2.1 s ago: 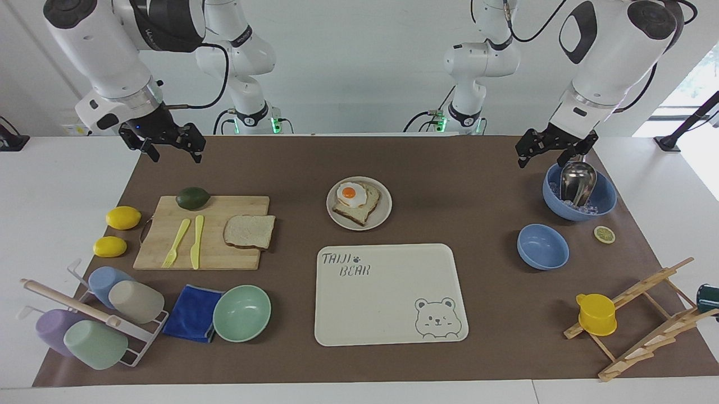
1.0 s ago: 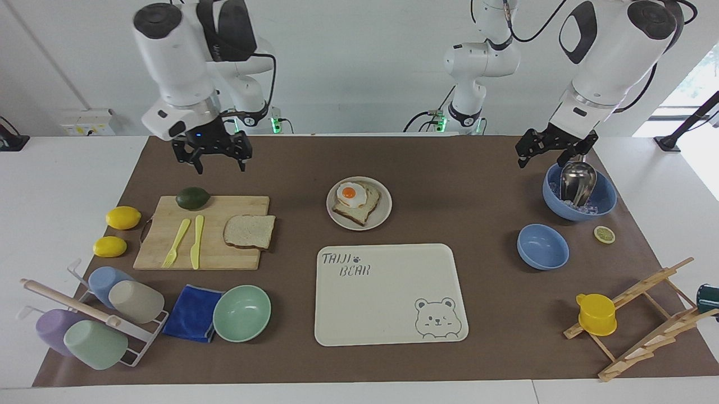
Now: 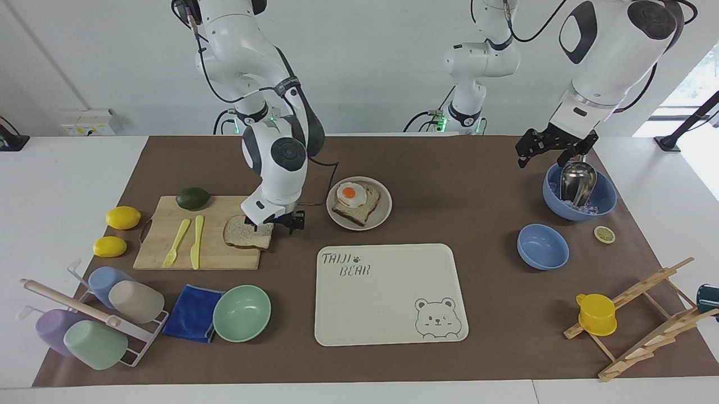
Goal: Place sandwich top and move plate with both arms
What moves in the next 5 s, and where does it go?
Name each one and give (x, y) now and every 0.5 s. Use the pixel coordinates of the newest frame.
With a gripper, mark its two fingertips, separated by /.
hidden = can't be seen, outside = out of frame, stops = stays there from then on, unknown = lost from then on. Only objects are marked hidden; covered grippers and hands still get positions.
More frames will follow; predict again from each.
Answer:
plain bread slice: (249, 231) (249, 231) (249, 231) (249, 231) (250, 230) (266, 223) (312, 202) (347, 197) (351, 201) stops
robot's left gripper: (523, 165)/(559, 164) (523, 165)/(559, 164) (523, 165)/(559, 164) (523, 165)/(559, 164) (523, 165)/(559, 164) (523, 165)/(559, 164) (524, 165)/(560, 163) (524, 165)/(560, 163) (525, 165)/(561, 164) (524, 174)/(559, 172) (482, 190)/(515, 188)
robot's right gripper: (257, 229)/(288, 232) (257, 227)/(288, 230) (252, 230)/(281, 233) (253, 230)/(278, 233) (256, 231)/(273, 233) (266, 227)/(270, 227) (321, 191)/(325, 191) (356, 189)/(359, 189) (359, 193)/(362, 193) (359, 187)/(384, 188) (273, 192)/(310, 193)

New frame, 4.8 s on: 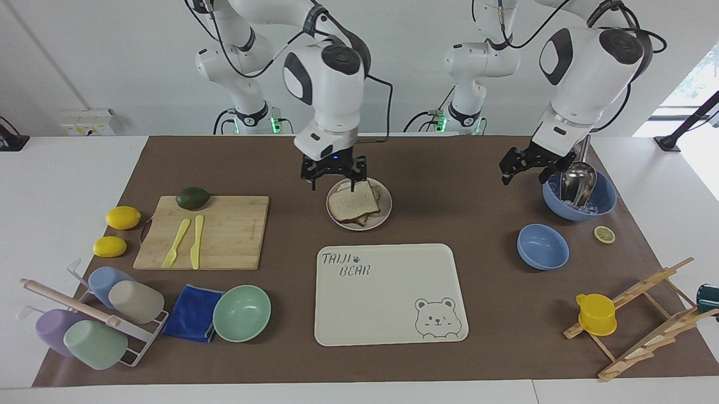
robot's left gripper: (507, 182)/(541, 181) (439, 197)/(470, 197) (403, 201)/(432, 202) (387, 204)/(413, 206) (384, 203)/(405, 205) (382, 202)/(400, 204) (384, 204)/(396, 205) (385, 206)/(388, 206) (386, 206)/(388, 206) (392, 205)/(394, 205) (396, 206)/(398, 206)
robot's right gripper: (318, 188)/(353, 190) (206, 196)/(245, 197) (176, 179)/(217, 179) (163, 166)/(203, 165) (165, 152)/(205, 152) stops

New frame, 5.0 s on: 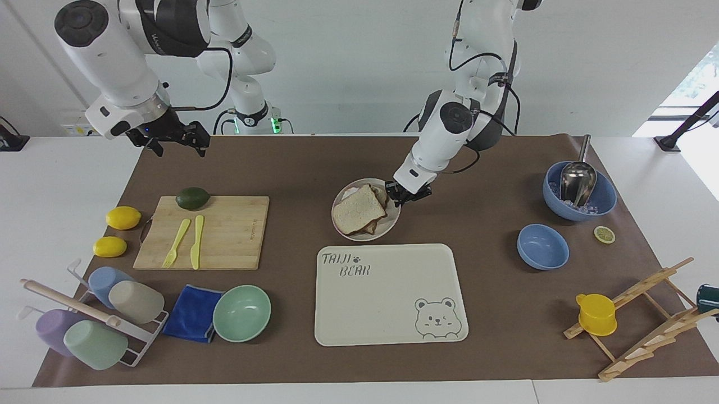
plain bread slice: (359, 210) (371, 225) (376, 247) (377, 268) (377, 270) (379, 276) (382, 280) stops
round white plate with egg toast: (366, 209) (377, 222) (382, 244) (383, 265) (383, 269) (385, 275) (389, 279) stops
robot's left gripper: (396, 206)/(398, 206) (403, 212)/(405, 212) (414, 238)/(416, 238) (417, 262)/(419, 262) (416, 268)/(418, 269) (419, 275)/(421, 275) (423, 279)/(424, 280) (422, 279)/(441, 282) (458, 259)/(488, 263) (507, 203)/(544, 206) (516, 158)/(553, 160)

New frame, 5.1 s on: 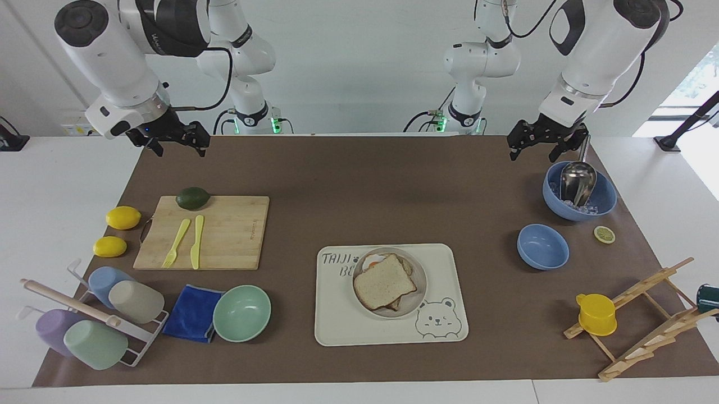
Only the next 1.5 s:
robot's left gripper: (515, 158)/(551, 159) (524, 151)/(563, 150) (518, 153)/(556, 152) (517, 155)/(554, 155)

